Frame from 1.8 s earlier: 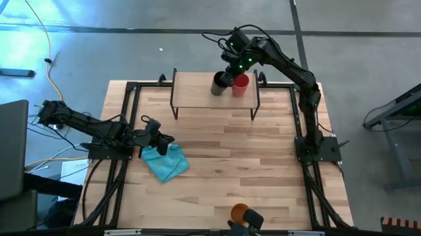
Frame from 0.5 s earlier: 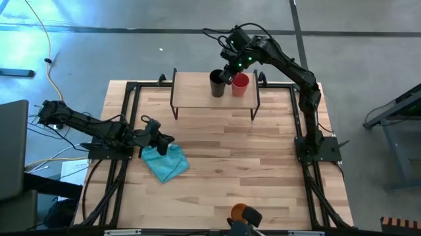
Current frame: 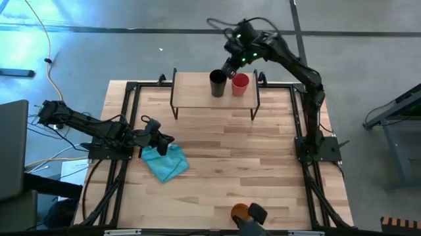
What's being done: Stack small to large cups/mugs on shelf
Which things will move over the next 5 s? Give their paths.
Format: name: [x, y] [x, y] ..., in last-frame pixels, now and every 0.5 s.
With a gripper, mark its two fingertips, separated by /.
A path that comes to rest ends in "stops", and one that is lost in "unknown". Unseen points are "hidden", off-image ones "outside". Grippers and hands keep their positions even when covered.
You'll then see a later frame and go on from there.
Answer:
orange cup: [241, 214] [241, 214] [241, 214] [241, 214] [241, 214] [241, 214] [241, 214] [241, 218] [241, 225] stops
robot's left gripper: [174, 138]/[175, 139] [178, 141]/[179, 142] [197, 164]/[197, 166] [215, 186]/[214, 188] [225, 197]/[224, 199] [244, 205]/[244, 208] [242, 204]/[242, 206] [240, 205]/[240, 207] [240, 202]/[241, 204] [236, 210]/[236, 212] [239, 213]/[239, 216]
robot's right gripper: [224, 67]/[225, 65] [246, 69]/[247, 67] [273, 99]/[274, 97] [277, 128]/[279, 126] [274, 143]/[275, 141] [278, 150]/[279, 148] [275, 152]/[275, 150] [274, 152]/[275, 151] [274, 152]/[275, 150] [275, 154]/[276, 153] [272, 154]/[272, 153]

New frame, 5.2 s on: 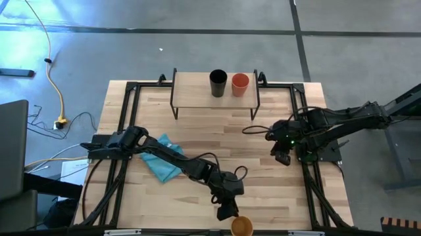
orange cup: [241, 227] [241, 227] [241, 227] [241, 227] [241, 227] [241, 227] [241, 227] [241, 227] [238, 225] [236, 222] [231, 195]
robot's left gripper: [239, 213]/[239, 217] [236, 210]/[236, 217] [236, 211]/[237, 218] [236, 212]/[237, 220] [236, 213]/[237, 221] [235, 215]/[236, 223] [235, 215]/[237, 223] [235, 214]/[237, 222] [235, 213]/[237, 221] [237, 212]/[237, 213] [231, 188]/[232, 188]
robot's right gripper: [271, 155]/[271, 153] [269, 169]/[268, 164] [266, 170]/[265, 165] stops

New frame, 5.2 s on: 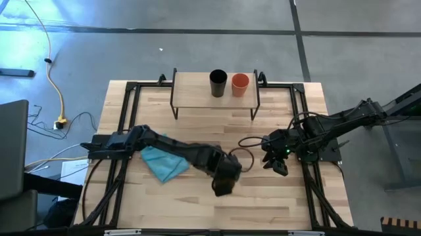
orange cup: [228, 182] [217, 156] [207, 121] [200, 99] [194, 87] [194, 86] [194, 85] [192, 83] stops
robot's left gripper: [225, 174]/[225, 174] [215, 149]/[215, 149] [206, 114]/[206, 114] [199, 93]/[199, 93] [191, 79]/[191, 79] [191, 78]/[191, 78] [191, 78]/[191, 78] [189, 75]/[189, 75] stops
robot's right gripper: [263, 168]/[263, 163] [261, 167]/[261, 162] [255, 163]/[254, 157] [249, 157]/[249, 151] [248, 154]/[248, 149] [246, 149]/[247, 144] stops

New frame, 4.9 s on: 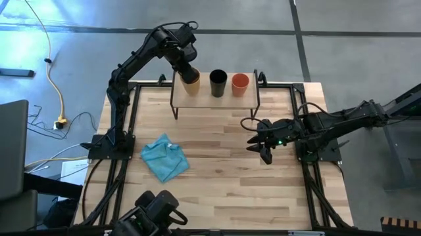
robot's left gripper: [188, 74]/[188, 74] [189, 75]/[189, 75] [189, 75]/[189, 75] [189, 75]/[189, 75] [189, 75]/[189, 75] [190, 76]/[190, 76] [190, 76]/[191, 78] [190, 74]/[192, 77] [190, 71]/[192, 74] [185, 65]/[188, 68] [173, 53]/[175, 56]

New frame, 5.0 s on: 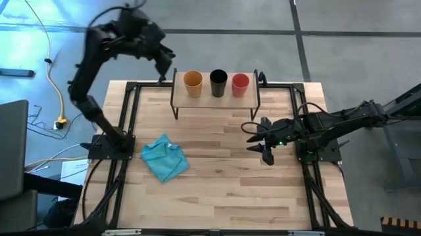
robot's left gripper: [173, 53]/[175, 56] [148, 56]/[148, 60] [112, 60]/[112, 65] [102, 64]/[102, 70] [124, 74]/[125, 79] [136, 80]/[136, 84] [140, 82]/[140, 86] [152, 88]/[152, 91] [155, 89]/[155, 92] [164, 95]/[164, 98] [171, 108]/[171, 112]
robot's right gripper: [246, 149]/[246, 142] [238, 123]/[239, 116] [251, 94]/[254, 86] [266, 89]/[268, 82] [279, 94]/[280, 87] [288, 97]/[289, 90] [286, 99]/[287, 92] [289, 105]/[290, 99] [284, 110]/[284, 105] [289, 111]/[289, 105] [289, 114]/[288, 108]

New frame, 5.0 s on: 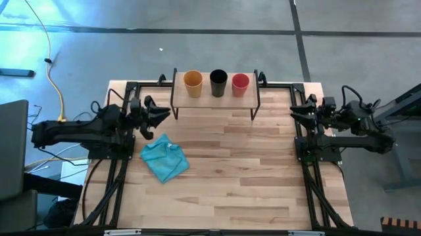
robot's left gripper: [171, 108]/[171, 112] [154, 108]/[154, 111] [157, 110]/[157, 113] [158, 115]/[158, 118] [163, 121]/[163, 124] [158, 119]/[158, 123] [161, 123]/[161, 127] [160, 124]/[160, 128] [166, 135]/[165, 138] stops
robot's right gripper: [289, 114]/[288, 108] [291, 112]/[290, 106] [290, 111]/[290, 106] [290, 111]/[289, 106] [291, 109]/[290, 104] [291, 109]/[290, 104] [291, 105]/[290, 102] [291, 105]/[290, 102] [289, 109]/[288, 106] [287, 113]/[286, 110] [288, 121]/[287, 115]

